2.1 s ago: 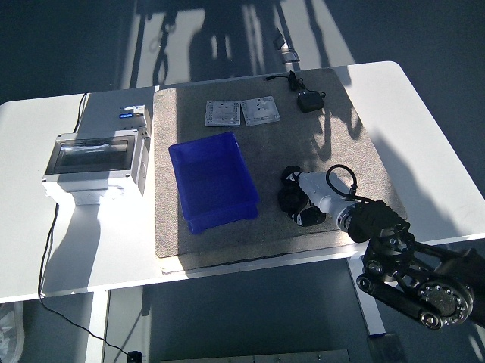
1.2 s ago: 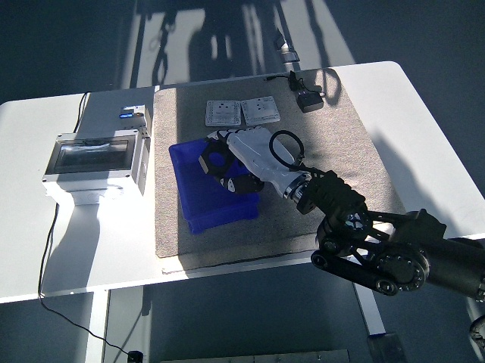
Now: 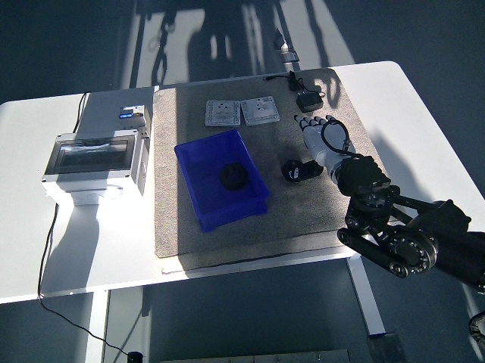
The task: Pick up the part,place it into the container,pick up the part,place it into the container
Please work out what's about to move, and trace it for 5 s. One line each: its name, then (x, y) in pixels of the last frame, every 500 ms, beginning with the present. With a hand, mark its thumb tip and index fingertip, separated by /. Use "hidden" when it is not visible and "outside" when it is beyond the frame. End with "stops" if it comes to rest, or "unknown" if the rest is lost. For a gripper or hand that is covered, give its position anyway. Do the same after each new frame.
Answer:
small black hex nut: (293, 171) (289, 173) (284, 176) (286, 170) (286, 170) (286, 170) (286, 171) (285, 164) (275, 138) (238, 175) (246, 197)
white and black robot hand: (289, 175)/(295, 117) (289, 186)/(287, 139) (285, 191)/(285, 162) (305, 123)/(293, 111) (293, 157)/(282, 139) (277, 184)/(281, 135) (277, 190)/(281, 153) (284, 177)/(281, 150) (271, 151)/(270, 123) (238, 185)/(231, 150) (236, 171)/(244, 114)

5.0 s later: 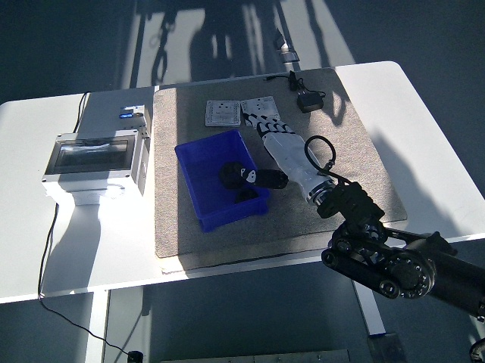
white and black robot hand: (236, 171)/(244, 114) (320, 148)/(327, 129) (418, 155)/(403, 158) (409, 149)/(380, 159) (393, 123)/(374, 121) (413, 118)/(388, 119) (410, 126)/(381, 132) (367, 154)/(354, 158) (368, 150)/(358, 156) (358, 153)/(348, 159) (367, 151)/(352, 156)

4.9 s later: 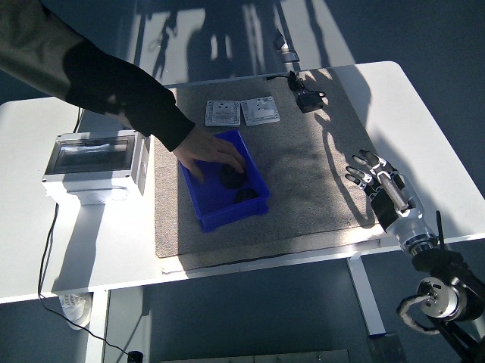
large black hex nut: (233, 175) (238, 189) (227, 178) (282, 162) (298, 171) (298, 175) (301, 155) stops
small black hex nut: (246, 197) (248, 197) (234, 187) (286, 172) (298, 180) (300, 185) stops
blue plastic bin: (222, 180) (224, 180) (224, 181) (239, 179) (236, 180) (226, 181) (226, 181) (217, 185) stops
white and black robot hand: (367, 152)/(352, 157) (368, 149)/(352, 154) (390, 138)/(377, 141) (399, 135)/(388, 138) (404, 135)/(395, 139) (423, 121)/(415, 126) outside outside outside (329, 105)/(344, 92) (301, 197)/(311, 163)
human hand: (203, 181)/(242, 172) (228, 194)/(250, 198) (214, 184)/(241, 189) (268, 169)/(297, 172) (287, 177)/(310, 180) (287, 181)/(313, 186) (289, 163)/(321, 158) (199, 188)/(229, 182) (48, 159)/(35, 168) outside outside

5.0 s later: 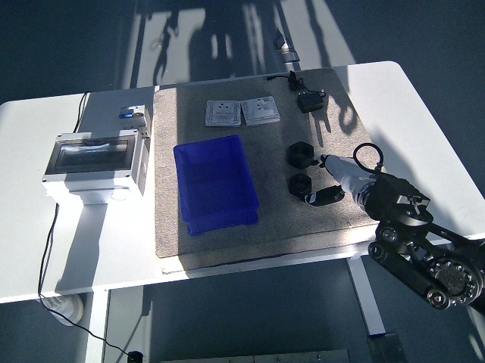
small black hex nut: (300, 185) (300, 185) (300, 185) (300, 185) (286, 173) (228, 162) (237, 195) (239, 201) stops
white and black robot hand: (301, 197)/(311, 163) (296, 207)/(303, 169) (293, 202)/(301, 171) (294, 196)/(302, 170) (281, 185)/(288, 157) (224, 175)/(225, 138) (221, 194)/(220, 138) (263, 145)/(283, 99) (285, 162)/(302, 124) (288, 172)/(300, 140) (286, 172)/(295, 143)

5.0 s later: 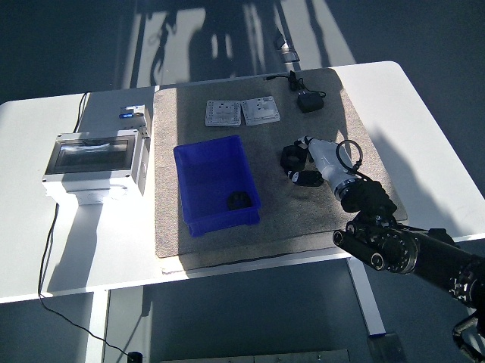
large black hex nut: (293, 159) (284, 119) (236, 140) (213, 152) (217, 169) (221, 193) (209, 185) stops
white and black robot hand: (286, 172)/(295, 143) (276, 134)/(287, 101) (233, 160)/(235, 119) (211, 172)/(209, 130) (216, 187)/(215, 148) (224, 197)/(224, 166) (262, 158)/(270, 114) (331, 122)/(340, 97) (368, 114)/(371, 103) (417, 82)/(422, 72) (410, 80)/(415, 70)

